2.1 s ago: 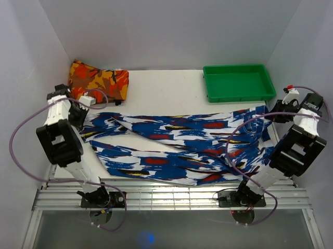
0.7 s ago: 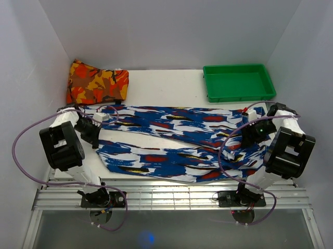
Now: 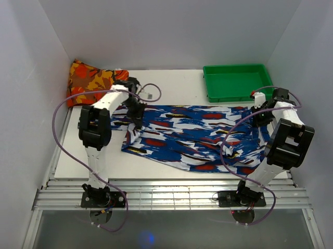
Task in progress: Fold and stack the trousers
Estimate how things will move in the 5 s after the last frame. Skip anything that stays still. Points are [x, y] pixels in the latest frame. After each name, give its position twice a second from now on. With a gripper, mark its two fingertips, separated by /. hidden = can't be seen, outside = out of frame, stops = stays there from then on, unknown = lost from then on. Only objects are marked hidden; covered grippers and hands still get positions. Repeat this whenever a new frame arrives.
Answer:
blue patterned trousers: [193, 136] [194, 136] [194, 136] [194, 136] [194, 136] [192, 137] [182, 140] [178, 141] [178, 143] [178, 143] [175, 144]
robot's left gripper: [140, 127]/[140, 127] [150, 129]/[161, 134] [151, 130]/[157, 138] [161, 142]/[161, 153] [161, 146]/[161, 146] [110, 129]/[110, 129] [88, 144]/[88, 144] [76, 153]/[76, 153] [70, 127]/[80, 127] [89, 114]/[97, 113] [96, 115]/[96, 115]
robot's right gripper: [253, 126]/[253, 126] [251, 127]/[251, 127] [251, 133]/[252, 133] [260, 144]/[269, 144] [263, 149]/[272, 149] [263, 150]/[274, 150] [264, 151]/[265, 151] [270, 152]/[270, 152] [269, 142]/[281, 142] [255, 122]/[265, 122] [254, 119]/[254, 119]

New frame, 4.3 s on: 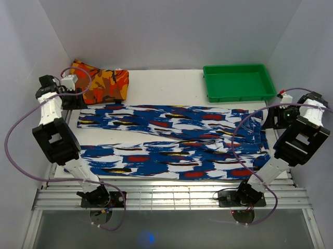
robot's left gripper: [78, 108]/[87, 107] [96, 114]/[101, 114] [91, 122]/[91, 122] [86, 126]/[86, 126] stops
robot's right gripper: [263, 128]/[273, 128] [251, 120]/[254, 120] [262, 114]/[262, 114] [248, 121]/[259, 122] [245, 118]/[249, 119] [245, 115]/[252, 117] [244, 120]/[252, 122] [244, 117]/[255, 120] [242, 120]/[252, 123] [245, 121]/[247, 122] [249, 109]/[249, 109]

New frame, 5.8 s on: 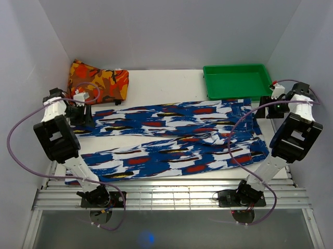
blue patterned trousers: [173, 140] [173, 140] [175, 144] [176, 147] [176, 147] [175, 148] stops
robot's left gripper: [86, 126]/[95, 126] [97, 154]/[104, 154] [98, 154]/[98, 154] [83, 136]/[97, 140] [85, 111]/[94, 110] [91, 126]/[96, 126] [77, 122]/[89, 122] [77, 102]/[88, 108] [81, 111]/[87, 118] [81, 115]/[85, 122] [84, 119]/[84, 119]
robot's right gripper: [254, 117]/[265, 118] [252, 145]/[260, 144] [263, 156]/[264, 156] [269, 139]/[282, 138] [245, 122]/[253, 121] [237, 133]/[242, 131] [250, 118]/[260, 112] [253, 119]/[260, 112] [250, 122]/[252, 120] [251, 120]/[251, 120] [251, 118]/[251, 117]

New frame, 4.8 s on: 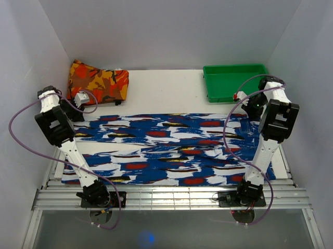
blue patterned trousers: [173, 150] [173, 146] [173, 143] [175, 149] [177, 156] [176, 141] [174, 130] [173, 140] [173, 136] [173, 135] [175, 140]
robot's left gripper: [81, 116]/[84, 121] [85, 113]/[85, 113] [73, 115]/[73, 115] [79, 166]/[79, 166] [80, 162]/[80, 162] [83, 141]/[83, 141] [78, 110]/[78, 110] [71, 139]/[71, 139] [75, 134]/[75, 134] [72, 114]/[72, 114] [74, 136]/[74, 136]
robot's right gripper: [251, 120]/[251, 120] [252, 113]/[252, 113] [263, 113]/[263, 113] [256, 153]/[256, 152] [256, 150]/[256, 150] [253, 137]/[253, 136] [258, 115]/[258, 115] [253, 152]/[253, 152] [257, 143]/[257, 143] [264, 129]/[264, 128] [258, 156]/[258, 156]

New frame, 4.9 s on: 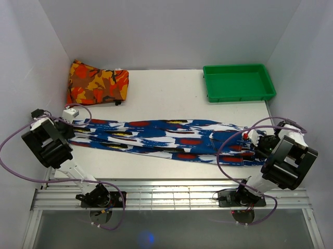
blue patterned trousers: [174, 141] [179, 137] [181, 135] [182, 135] [182, 135] [182, 135] [182, 135] [182, 134] [180, 134] [179, 135] [177, 134]
robot's left gripper: [73, 135]/[73, 135] [66, 130]/[78, 136] [68, 123]/[78, 128] [125, 121]/[131, 129] [166, 136]/[172, 146] [176, 140]/[180, 149] [174, 139]/[181, 152] [175, 134]/[183, 148] [175, 134]/[183, 147] [176, 143]/[181, 155] [176, 150]/[178, 157]
robot's right gripper: [257, 156]/[257, 156] [264, 149]/[265, 149] [269, 146]/[274, 132] [258, 145]/[260, 137] [249, 144]/[250, 139] [247, 142]/[248, 141] [248, 139]/[248, 139] [249, 136]/[249, 136] [249, 141]/[249, 141] [244, 154]/[244, 154] [240, 149]/[240, 149]

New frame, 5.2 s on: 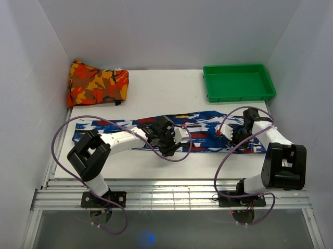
robot's left gripper: [171, 149]/[173, 155] [169, 146]/[171, 151] [170, 142]/[172, 147] [169, 140]/[171, 145] [169, 140]/[171, 145] [169, 141]/[170, 143] [169, 141]/[170, 142] [170, 142]/[170, 144] [173, 139]/[175, 144] [176, 140]/[178, 145] [177, 139]/[177, 140]
robot's right gripper: [235, 148]/[235, 148] [234, 139]/[238, 130] [260, 144]/[271, 144] [259, 151]/[267, 151] [255, 149]/[263, 151] [265, 139]/[265, 139] [267, 137]/[267, 137] [262, 141]/[262, 141] stops

